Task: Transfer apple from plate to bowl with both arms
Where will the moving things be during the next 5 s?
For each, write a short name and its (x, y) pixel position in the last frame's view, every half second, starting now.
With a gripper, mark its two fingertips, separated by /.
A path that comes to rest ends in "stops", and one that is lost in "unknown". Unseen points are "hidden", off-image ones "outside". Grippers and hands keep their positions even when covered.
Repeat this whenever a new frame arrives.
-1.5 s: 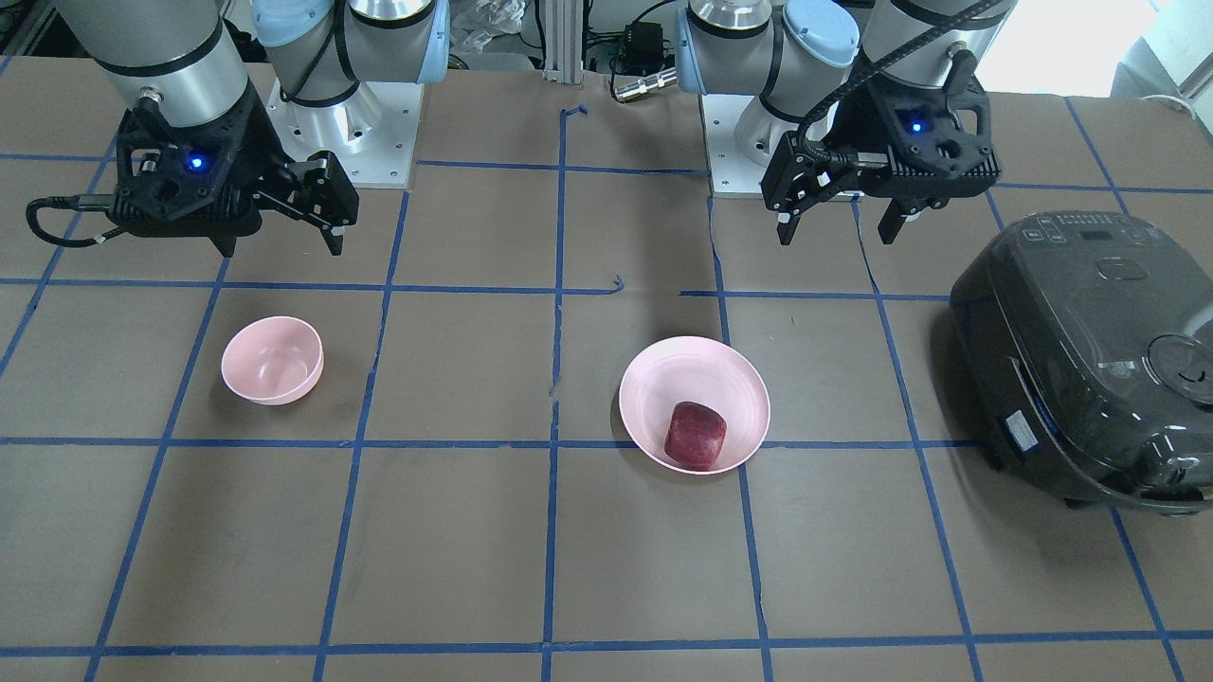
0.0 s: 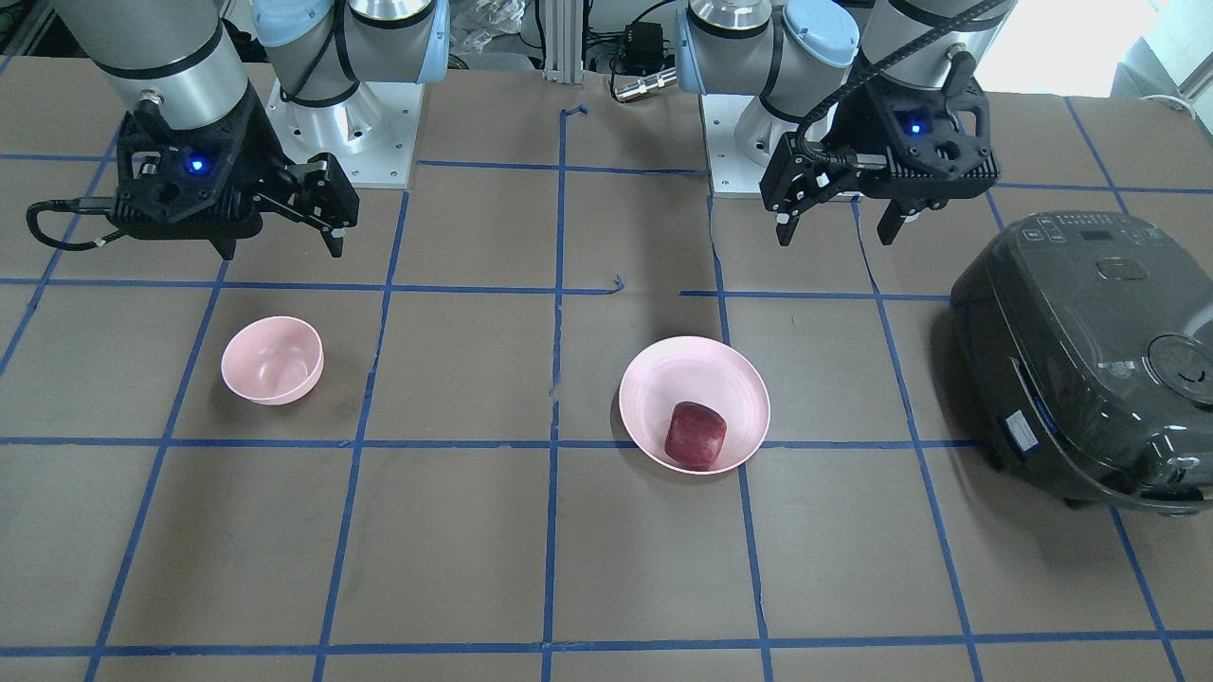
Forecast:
small pink bowl: (271, 360) (271, 360) (271, 360) (271, 360) (271, 360) (275, 362) (279, 364) (300, 365) (368, 361) (418, 358) (429, 359)
robot's right gripper: (334, 249)/(236, 251) (334, 252)/(236, 254) (304, 274)/(207, 274) (210, 305)/(121, 314) (231, 355)/(156, 362) (259, 375)/(193, 381) (249, 376)/(228, 378) (253, 375)/(249, 375) (316, 379)/(312, 380) (399, 367)/(395, 368) (419, 370)/(416, 371)

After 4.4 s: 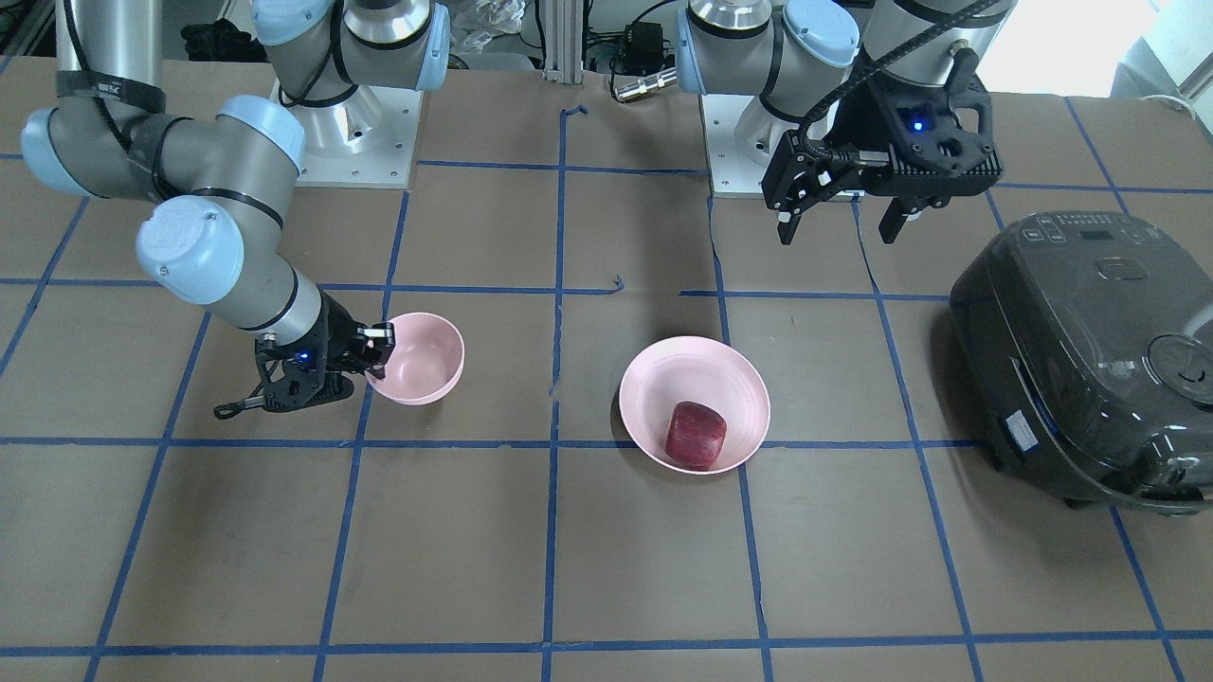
small pink bowl: (415, 358) (426, 359) (437, 359) (448, 360) stops
dark red apple: (696, 434) (696, 434) (696, 434) (696, 434) (696, 434) (696, 434) (696, 434) (696, 434) (696, 434) (646, 419) (561, 384)
robot's left gripper: (879, 239)/(786, 241) (879, 239)/(786, 240) (882, 238)/(789, 240) (881, 252)/(789, 254) (819, 323)/(733, 321) (761, 398)/(685, 392) (734, 432)/(664, 423) (726, 449)/(658, 437) (720, 451)/(666, 442) (707, 441)/(652, 435) (585, 394)/(524, 395)
robot's right gripper: (380, 370)/(376, 371) (419, 368)/(415, 369) (415, 373)/(403, 375) (426, 359)/(362, 366) (360, 317)/(278, 321) (321, 294)/(229, 294) (279, 285)/(182, 278) (270, 271)/(170, 264) (267, 262)/(166, 254) (268, 256)/(166, 248) (289, 239)/(192, 235)

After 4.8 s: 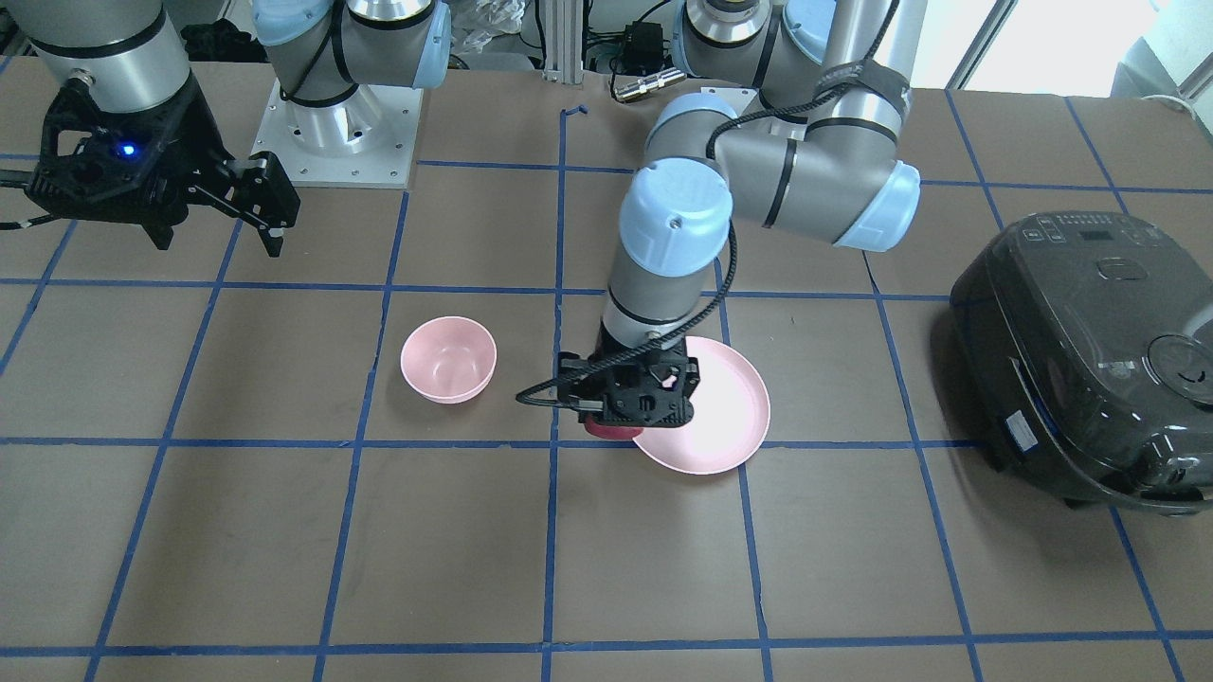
dark red apple: (614, 409) (498, 354) (468, 349) (452, 351) (448, 358) stops
robot's left gripper: (651, 421)/(592, 420) (523, 361)/(463, 364) (481, 352)/(423, 356) (474, 356)/(420, 361) (476, 366)/(422, 371) (479, 371)/(425, 376) (483, 366)/(417, 372) (502, 359)/(427, 364) (634, 372)/(553, 377) (821, 330)/(734, 332) (855, 258)/(765, 258)
robot's right gripper: (273, 249)/(173, 243) (288, 239)/(190, 236) (244, 249)/(147, 240) (219, 251)/(123, 239) (220, 249)/(124, 237) (220, 249)/(124, 237) (219, 250)/(123, 238) (221, 249)/(125, 237) (251, 240)/(155, 232) (346, 229)/(251, 225) (352, 231)/(258, 225)

